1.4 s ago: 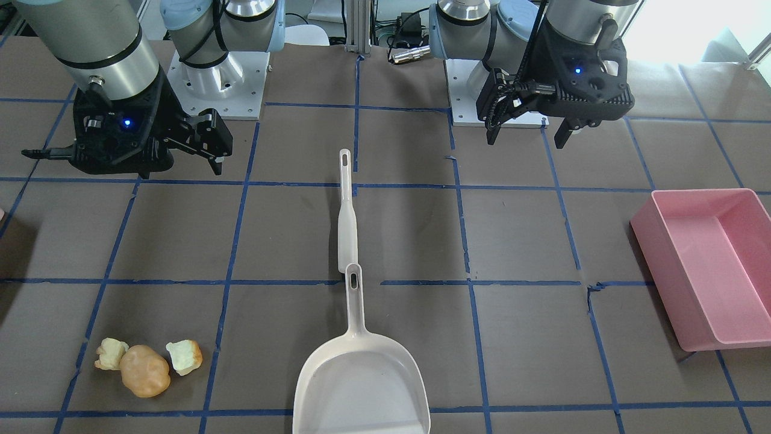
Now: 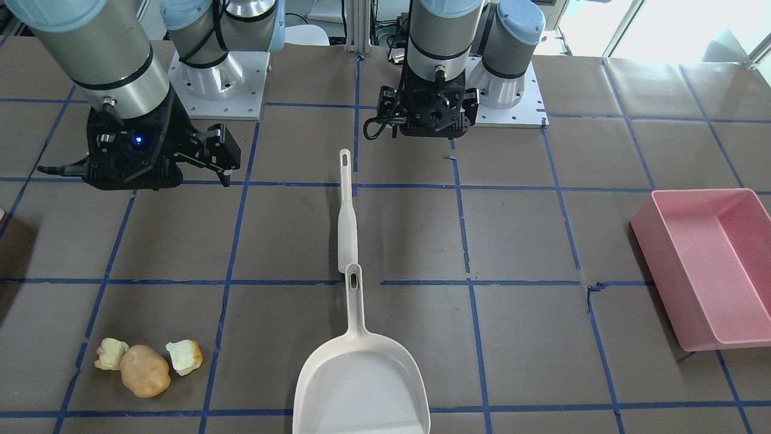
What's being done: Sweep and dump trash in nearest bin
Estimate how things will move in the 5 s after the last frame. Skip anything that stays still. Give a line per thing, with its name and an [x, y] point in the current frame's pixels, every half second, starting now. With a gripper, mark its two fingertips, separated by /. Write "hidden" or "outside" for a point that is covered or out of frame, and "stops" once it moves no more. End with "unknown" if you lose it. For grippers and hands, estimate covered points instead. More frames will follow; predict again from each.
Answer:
white hand brush: [347, 221] hidden hidden hidden hidden hidden hidden hidden [331, 233] [302, 264] [273, 296]
white dustpan: [360, 377] [360, 377] [360, 377] [360, 377] [360, 377] [360, 377] [358, 380] [336, 380] [253, 357] [160, 319] [66, 281]
robot's left gripper: [446, 136]/[396, 135] [388, 160]/[345, 159] [368, 176]/[330, 174] [362, 180]/[328, 177] [361, 181]/[331, 179] [355, 181]/[338, 180] [351, 180]/[342, 180] [352, 177]/[343, 177] [351, 175]/[341, 175] [329, 186]/[319, 187] [292, 225]/[281, 225]
robot's right gripper: [229, 183]/[167, 186] [281, 242]/[221, 246] [343, 292]/[290, 297] [375, 302]/[327, 306] [376, 302]/[330, 306] [374, 300]/[342, 302] [366, 301]/[349, 302] [342, 301]/[325, 302] [263, 264]/[243, 266] [122, 200]/[100, 204] [28, 185]/[7, 193]

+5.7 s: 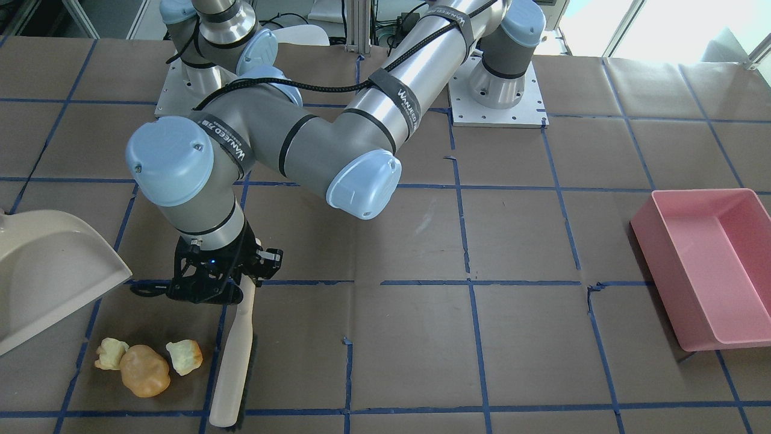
white hand brush: [236, 352] [228, 349] [220, 346] [194, 335] [153, 319] [113, 302] [94, 279] [80, 254] [98, 267] [249, 261] [315, 244]
white dustpan: [31, 270] [39, 281] [47, 293] [54, 301] [59, 306] [64, 312] [68, 315] [72, 318] [68, 320] [41, 332] hidden
brown bread roll: [145, 371] [145, 371] [145, 371] [129, 361] [103, 344] [76, 327] [70, 317] [68, 309] [57, 306] [28, 321] hidden
pale yellow bread chunk: [112, 354] [112, 354] [112, 354] [95, 352] [66, 348] [36, 344] [39, 344] [46, 345] [40, 346] [9, 361] hidden
white bread chunk with crust: [184, 357] [184, 357] [184, 357] [170, 350] [146, 339] [121, 327] [122, 318] [128, 309] [123, 311] [97, 325] hidden
robot's left gripper: [258, 281]/[247, 281] [256, 297]/[245, 294] [249, 297]/[240, 294] [238, 296]/[229, 293] [205, 283]/[196, 280] [165, 259]/[157, 253] [153, 241]/[146, 235] [139, 216]/[131, 210] [154, 218]/[145, 212] [278, 207]/[266, 203] [371, 170]/[361, 169]
robot's right gripper: outside [2, 209]/outside [13, 230]/outside [18, 235]/[2, 245] [23, 240]/[8, 250] [29, 244]/[15, 254] [35, 247]/[20, 258] [36, 249]/[21, 260] [32, 250]/[16, 261] [7, 260]/outside outside

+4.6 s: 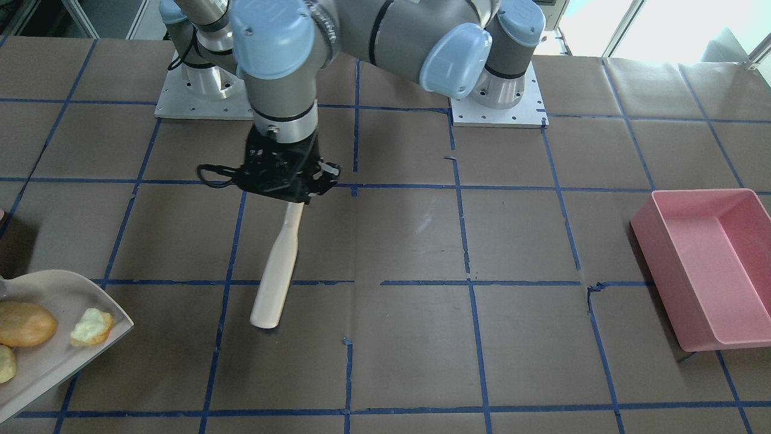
white hand brush: [278, 259] [323, 241] [367, 222] [367, 222] [357, 225] [351, 224] [347, 222] stops
robot's left gripper: [301, 200]/[290, 197] [378, 167]/[369, 166] [381, 168]/[372, 168] [367, 178]/[358, 178] [364, 182]/[355, 182] [358, 182]/[350, 181] [357, 180]/[348, 180] [361, 180]/[344, 179] [363, 182]/[337, 179] [385, 200]/[345, 192] [440, 198]/[386, 187]

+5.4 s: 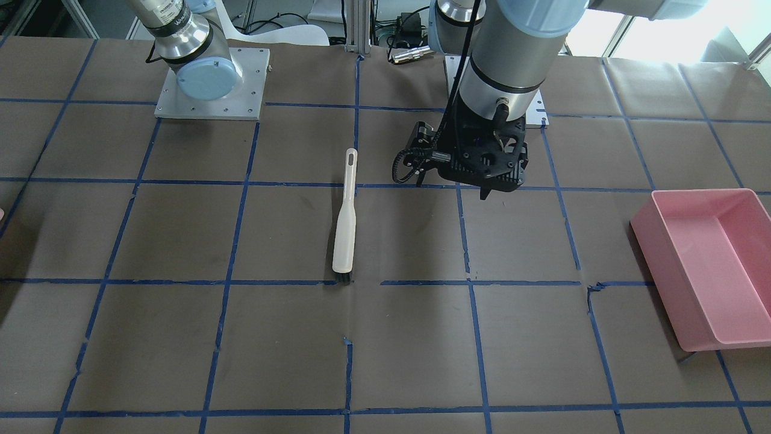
robot's left gripper: [479, 194]/[421, 182] [502, 179]/[442, 166] [514, 172]/[454, 160] stops

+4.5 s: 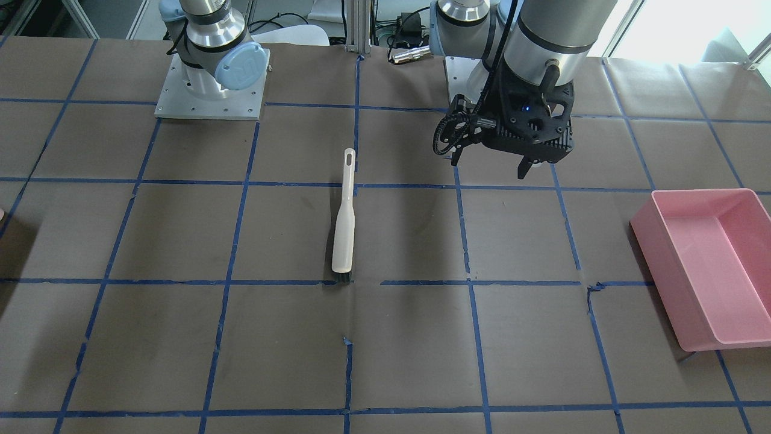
white dustpan: hidden hidden [96, 318] [171, 334] [260, 352] [337, 367] [344, 364] stops
robot's right gripper: outside outside [107, 208]/[86, 209] [239, 269]/[220, 269] [321, 290]/[304, 288] [353, 289]/[337, 288] [354, 288]/[339, 289] [353, 288]/[337, 288] [360, 287]/[328, 288] [353, 292]/[308, 294] [271, 267]/[214, 266]

